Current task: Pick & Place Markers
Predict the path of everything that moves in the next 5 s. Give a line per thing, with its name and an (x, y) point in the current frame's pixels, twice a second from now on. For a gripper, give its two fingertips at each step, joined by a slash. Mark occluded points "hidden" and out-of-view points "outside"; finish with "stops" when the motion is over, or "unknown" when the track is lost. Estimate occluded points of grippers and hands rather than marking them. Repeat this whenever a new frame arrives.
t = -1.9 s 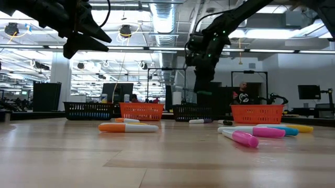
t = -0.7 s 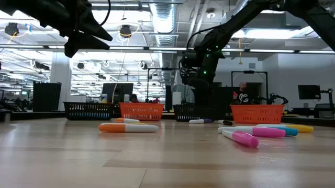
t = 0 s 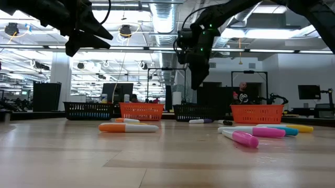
robot's right gripper: (193, 89)/(194, 90) (203, 76)/(203, 79) (220, 38)/(218, 44) (249, 49)/(248, 54) (252, 72)/(252, 75) (247, 74)/(247, 76) (253, 93)/(253, 94) (276, 108)/(275, 109) (284, 124)/(283, 123) (280, 130)/(282, 129) (282, 130)/(283, 129)

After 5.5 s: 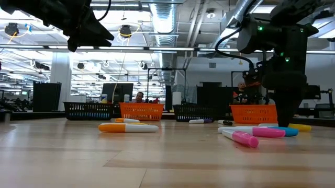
yellow-capped marker: (285, 127) (289, 125) (284, 106) (261, 66) (257, 40) (262, 52) (263, 69) (262, 78) (261, 87) (262, 95) (264, 101)
robot's right gripper: (283, 130)/(283, 130) (286, 127)/(286, 127) (282, 107)/(282, 108) (255, 63)/(255, 65) (255, 34)/(255, 37) (260, 54)/(261, 55) (257, 81)/(258, 81) (257, 92)/(258, 92) (258, 93)/(259, 92) (264, 99)/(265, 99) (264, 107)/(265, 107)

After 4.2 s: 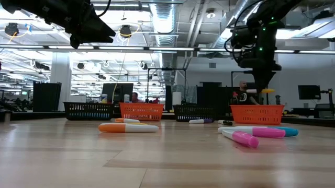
yellow-capped marker: (261, 91) (263, 97) (264, 103) (265, 104) (265, 106) hidden hidden hidden hidden hidden hidden
robot's left gripper: (114, 40)/(116, 35) (114, 40)/(116, 34) (114, 40)/(116, 34) (114, 39)/(116, 34) (114, 39)/(116, 34) (114, 39)/(116, 34) (114, 39)/(116, 34) (114, 40)/(116, 34) (103, 33)/(102, 25) (98, 47)/(97, 40) (98, 48)/(97, 41)
robot's right gripper: (259, 93)/(260, 93) (264, 103)/(265, 102) (264, 107)/(265, 107) (263, 107)/(265, 107) (263, 107)/(265, 107) (262, 107)/(266, 106) (242, 79)/(245, 81) (251, 67)/(251, 71) (249, 79)/(248, 84) (257, 99)/(256, 103) (255, 109)/(255, 112)

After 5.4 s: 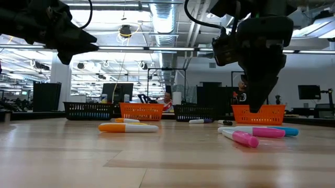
blue-capped marker: (267, 131) (267, 131) (267, 131) (268, 130) (266, 130) (270, 130) (263, 121) (253, 110) (250, 104) (256, 98) (265, 84)
robot's right gripper: (253, 108)/(253, 112) (257, 110)/(257, 113) (262, 115)/(261, 118) (260, 132)/(260, 133) (262, 139)/(262, 139) (259, 138)/(259, 138) (258, 137)/(259, 137) (244, 113)/(245, 114) (239, 102)/(239, 103) (245, 104)/(245, 104) (258, 86)/(259, 86)

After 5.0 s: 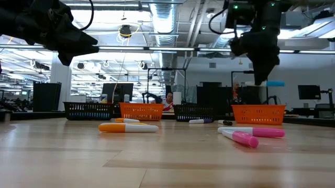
robot's right gripper: (258, 86)/(259, 86) (254, 87)/(255, 87) (256, 108)/(256, 107) (254, 108)/(255, 108) (252, 108)/(254, 108) (243, 93)/(245, 93) (227, 64)/(228, 65) (218, 66)/(220, 68) (218, 94)/(223, 96) (218, 109)/(228, 111) (219, 110)/(228, 111)

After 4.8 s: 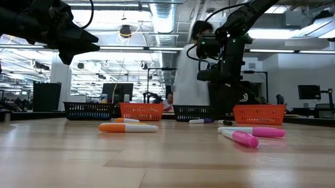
black-capped marker: (225, 122) (225, 122) (225, 122) (225, 122) (225, 122) (225, 122) (226, 114) (228, 93) (232, 78) (237, 71) (244, 65)
robot's right gripper: (219, 110)/(228, 111) (217, 109)/(226, 111) (220, 113)/(230, 113) (217, 114)/(226, 115) (219, 127)/(228, 127) (223, 128)/(229, 128) (225, 123)/(227, 123) (227, 104)/(229, 104) (223, 68)/(223, 70) (231, 70)/(231, 72) (244, 63)/(245, 64)

